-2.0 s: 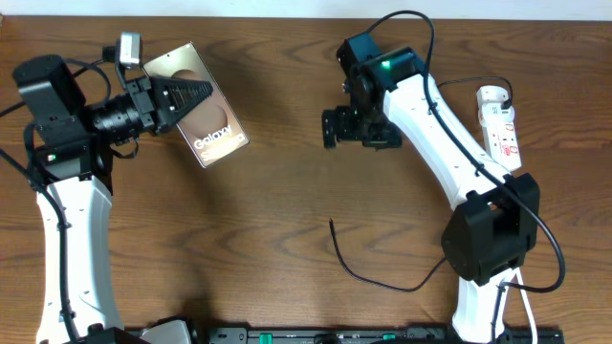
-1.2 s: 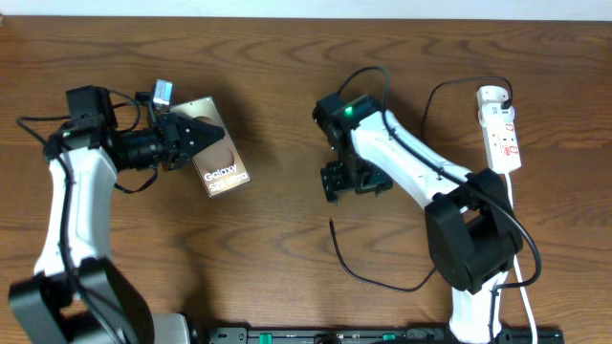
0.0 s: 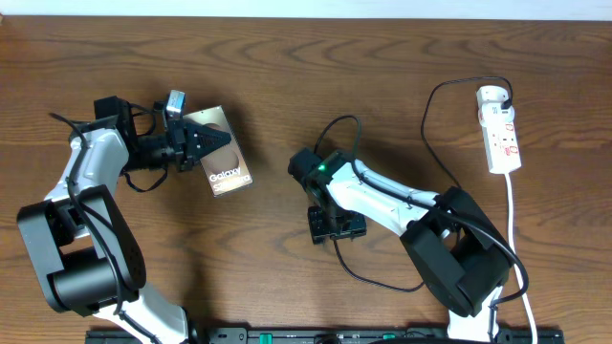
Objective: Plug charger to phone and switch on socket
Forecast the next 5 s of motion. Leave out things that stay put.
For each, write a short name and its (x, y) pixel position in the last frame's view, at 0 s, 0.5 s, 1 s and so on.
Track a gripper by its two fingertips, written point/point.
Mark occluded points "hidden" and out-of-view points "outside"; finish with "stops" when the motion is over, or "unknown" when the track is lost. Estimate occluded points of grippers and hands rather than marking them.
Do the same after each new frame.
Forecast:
Galaxy smartphone: (217, 151) (217, 151) (217, 151) (217, 151) (212, 149) (206, 146) (206, 144) (205, 143) (204, 141) (204, 139) (201, 130)
black charger cable: (427, 191) (427, 191) (427, 191) (428, 190) (426, 185) (421, 177) (414, 177) (407, 179) (400, 179) (392, 178) (383, 171)
robot's left gripper: (228, 137)/(228, 137) (228, 137)/(228, 137) (228, 137)/(228, 137) (228, 137)/(228, 137) (222, 136)/(222, 136) (215, 131)/(215, 131) (215, 130)/(215, 129) (215, 130)/(215, 129) (214, 127)/(214, 127) (213, 125)/(213, 124) (211, 120)/(211, 120)
robot's right gripper: (323, 242)/(349, 238) (330, 240)/(341, 238) (334, 239)/(337, 238) (336, 238)/(336, 238) (333, 204)/(333, 204) (330, 192)/(330, 192) (306, 195)/(306, 195) (308, 203)/(308, 203) (277, 220)/(277, 220) (256, 209)/(256, 209) (239, 184)/(239, 184)

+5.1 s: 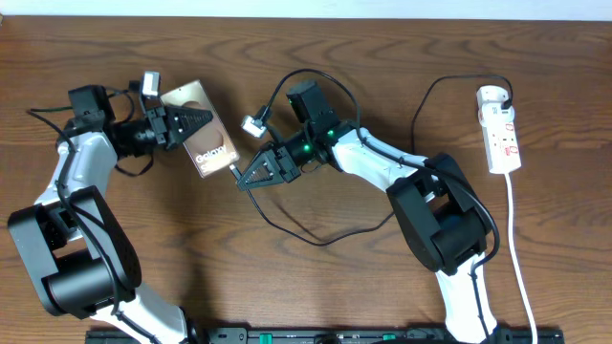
Galaxy smartphone: (200, 128) (202, 117) (205, 105) (205, 102) (205, 96) (209, 94) (214, 93) (220, 93) stops
black charger cable: (382, 170) (383, 169) (384, 167) (386, 163) stops
robot's left gripper: (210, 115)/(210, 115) (201, 90)/(201, 89) (216, 90)/(216, 89) (216, 90)/(216, 89) (214, 82)/(214, 81) (231, 80)/(231, 79) stops
robot's right gripper: (240, 185)/(240, 185) (240, 185)/(240, 185) (243, 180)/(243, 180) (248, 164)/(248, 164) (247, 162)/(247, 162) (247, 161)/(247, 161) stops

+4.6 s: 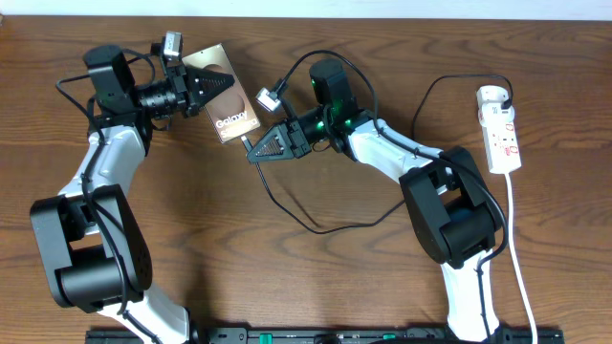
Galaxy smartphone: (221, 93) (222, 92) (223, 92) (223, 91) (223, 91) (222, 90) (216, 89) (212, 88) (211, 87) stops
robot's left gripper: (231, 80)/(231, 79) (231, 80)/(231, 79) (233, 80)/(233, 79) (233, 79)/(233, 79) (233, 78)/(233, 78) (233, 77)/(233, 76) (222, 75)/(222, 74) stops

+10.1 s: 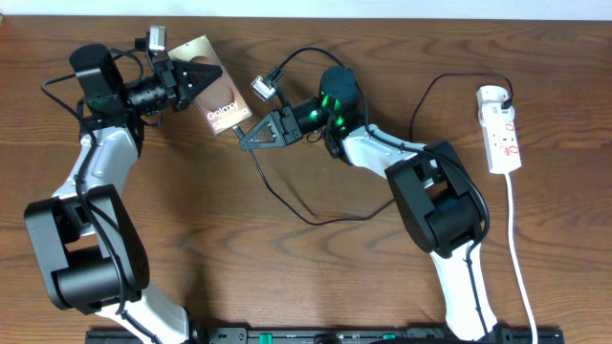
Galaxy smartphone: (209, 85) (209, 84) (213, 85) (216, 87) (214, 94) (210, 110) (208, 140) (207, 151) (206, 153) (212, 157) (225, 168)
black charger cable: (382, 154) (382, 153) (384, 154) (385, 155) (386, 156) (386, 161) (386, 174) (384, 178) (384, 179) (385, 182) (389, 187)
robot's left gripper: (220, 71)/(220, 71) (219, 71)/(219, 70) (221, 72)/(221, 72) (225, 74)/(225, 73) (223, 88)/(223, 87) (212, 94)/(212, 93) (212, 131)/(213, 130) (210, 143)/(211, 142) (210, 143)/(210, 142) (217, 149)/(218, 148) (229, 159)/(230, 159)
robot's right gripper: (243, 144)/(243, 144) (243, 141)/(243, 141) (246, 134)/(246, 134) (250, 125)/(250, 129) (254, 126)/(253, 130) (267, 117)/(266, 123) (283, 111)/(286, 126) (284, 125)/(296, 141) (307, 138)/(338, 147) (331, 144)/(370, 148) (332, 147)/(372, 152)

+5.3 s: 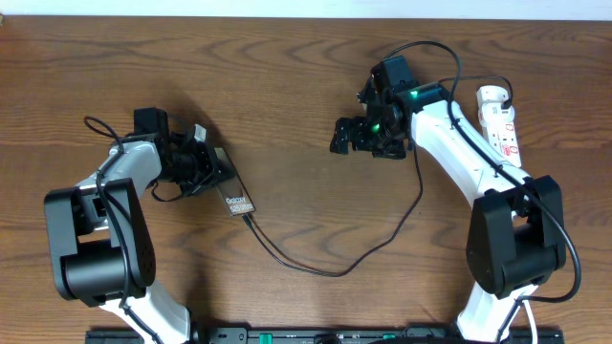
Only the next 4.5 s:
Galaxy smartphone: (228, 182) (228, 182) (228, 186) (233, 189) (239, 190) stops
robot's left gripper: (232, 174)/(233, 173) (232, 174)/(233, 173) (232, 181)/(234, 179) (229, 184)/(239, 175) (228, 190)/(248, 170) (221, 205)/(245, 181) (195, 180)/(226, 161) (175, 167)/(212, 154) stops
robot's right gripper: (333, 148)/(372, 153) (333, 149)/(372, 153) (333, 149)/(372, 154) (333, 149)/(373, 154) (333, 150)/(373, 155) (333, 150)/(373, 155) (371, 134)/(412, 145) (515, 50)/(565, 77) (513, 85)/(549, 106) (500, 113)/(536, 128)

